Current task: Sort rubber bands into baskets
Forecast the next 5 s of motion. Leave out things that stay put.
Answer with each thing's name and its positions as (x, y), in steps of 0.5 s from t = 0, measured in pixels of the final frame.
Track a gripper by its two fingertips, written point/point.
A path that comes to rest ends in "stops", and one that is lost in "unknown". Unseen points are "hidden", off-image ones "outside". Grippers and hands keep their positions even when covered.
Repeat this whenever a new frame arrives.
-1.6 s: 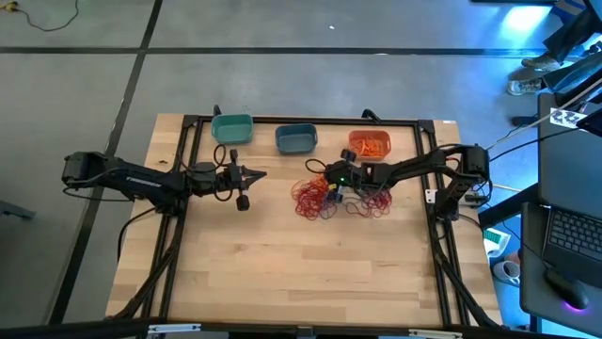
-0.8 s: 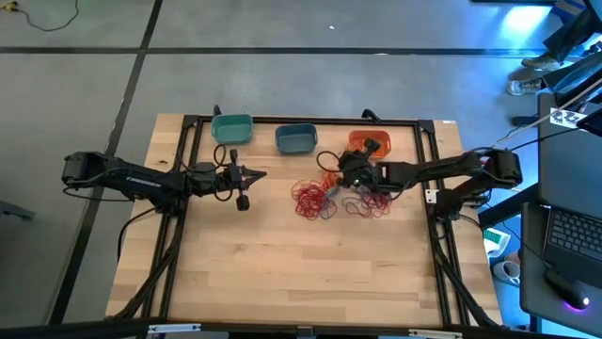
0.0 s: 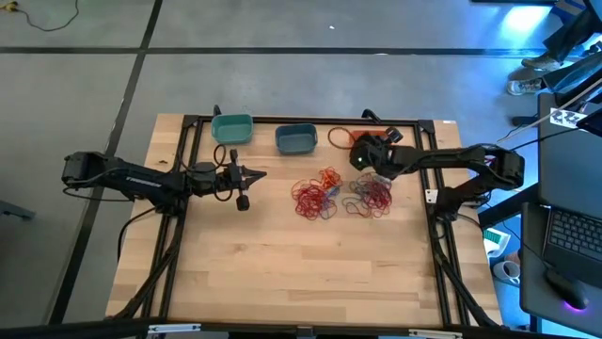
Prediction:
robot's right gripper: (369, 138)/(370, 138) (361, 145)/(367, 140) (322, 164)/(326, 156) (308, 182)/(310, 174) (301, 187)/(303, 179) (304, 181)/(305, 180) (306, 174)/(306, 174) (313, 167)/(313, 167) (341, 151)/(341, 151) (368, 138)/(368, 138) (361, 146)/(368, 140)

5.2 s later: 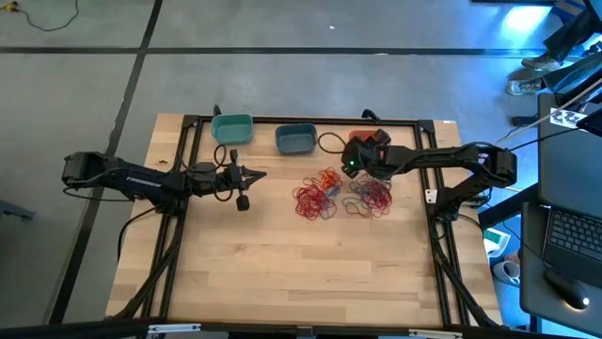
robot's right gripper: (354, 151)/(361, 143) (329, 178)/(334, 168) (330, 184)/(334, 175) (332, 179)/(332, 178) (342, 164)/(342, 164) (361, 143)/(362, 143) (356, 145)/(362, 140) (326, 179)/(329, 171) (322, 192)/(324, 183) (321, 186)/(323, 181) (323, 181)/(323, 181)

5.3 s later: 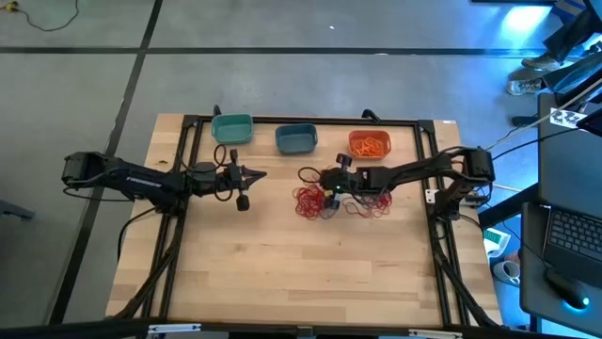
robot's right gripper: (323, 179)/(323, 179) (335, 171)/(336, 170) (355, 150)/(355, 150) (370, 133)/(371, 133) (371, 136)/(373, 135) (352, 144)/(355, 142) (325, 163)/(327, 160) (318, 172)/(319, 170) (322, 172)/(324, 168) (323, 169)/(324, 168) (327, 161)/(328, 160)

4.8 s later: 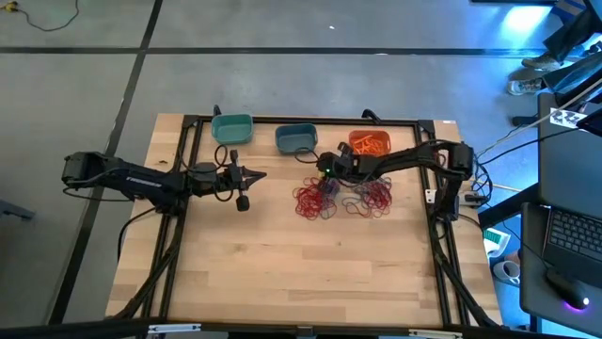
red rubber band: (312, 185) (312, 185) (312, 185) (312, 185) (312, 185) (312, 185) (312, 185) (312, 185) (312, 185) (311, 176) (308, 155)
robot's right gripper: (324, 165)/(325, 165) (342, 148)/(343, 148) (366, 134)/(368, 132) (338, 158)/(344, 150) (310, 184)/(314, 174) (311, 182)/(314, 177) (313, 176)/(313, 176) (313, 183)/(316, 178) (312, 184)/(313, 181) (309, 170)/(309, 169) (303, 139)/(304, 139)

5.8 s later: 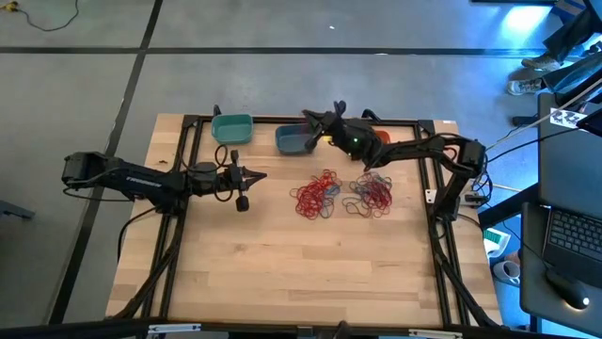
red rubber band: (304, 121) (305, 110) hidden (302, 142) stops
robot's right gripper: (304, 110)/(305, 110) (300, 105)/(300, 104) (303, 131)/(306, 127) (307, 170)/(309, 160) (304, 190)/(305, 180) (306, 187)/(306, 186) (299, 190)/(299, 190) (312, 189)/(314, 180) (311, 186)/(313, 178) (313, 183)/(313, 180) (311, 162)/(311, 161)

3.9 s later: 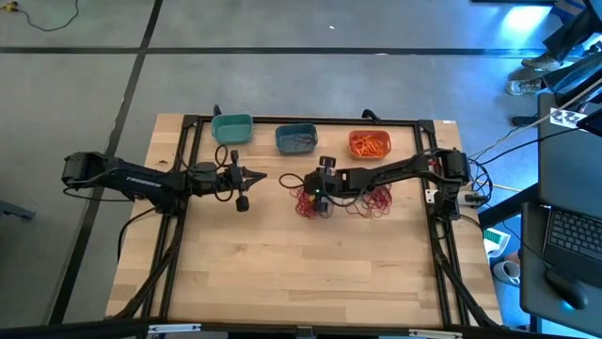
robot's right gripper: (311, 185)/(313, 176) (312, 187)/(313, 182) (312, 166)/(312, 165) (303, 145)/(303, 145) (301, 125)/(301, 124) (302, 128)/(303, 127) (308, 145)/(313, 135) (304, 183)/(306, 171) (300, 178)/(304, 167) (304, 174)/(306, 171) (306, 166)/(306, 165)

